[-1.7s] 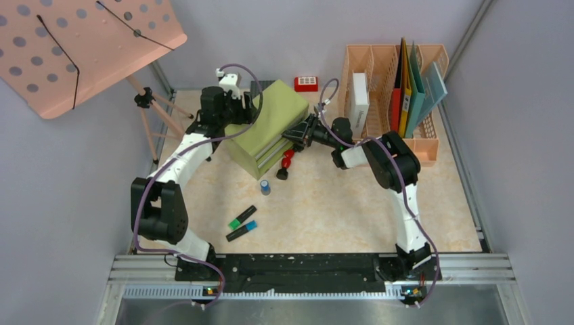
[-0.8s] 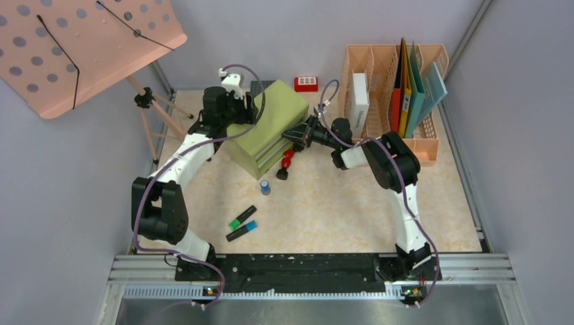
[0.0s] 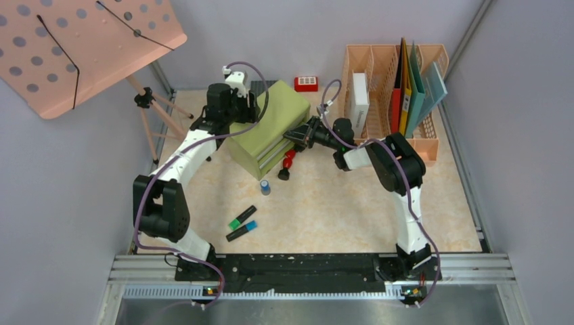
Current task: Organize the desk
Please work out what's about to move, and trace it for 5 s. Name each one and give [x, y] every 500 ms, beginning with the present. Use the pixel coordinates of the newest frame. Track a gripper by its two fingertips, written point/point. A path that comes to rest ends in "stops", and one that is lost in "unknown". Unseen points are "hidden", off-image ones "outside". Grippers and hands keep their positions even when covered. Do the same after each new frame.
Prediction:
robot's right gripper: [283, 135]/[283, 135] [284, 136]/[284, 136] [286, 136]/[286, 136] [286, 131]/[287, 131] [290, 134]/[292, 136] [292, 141]/[296, 143] stops

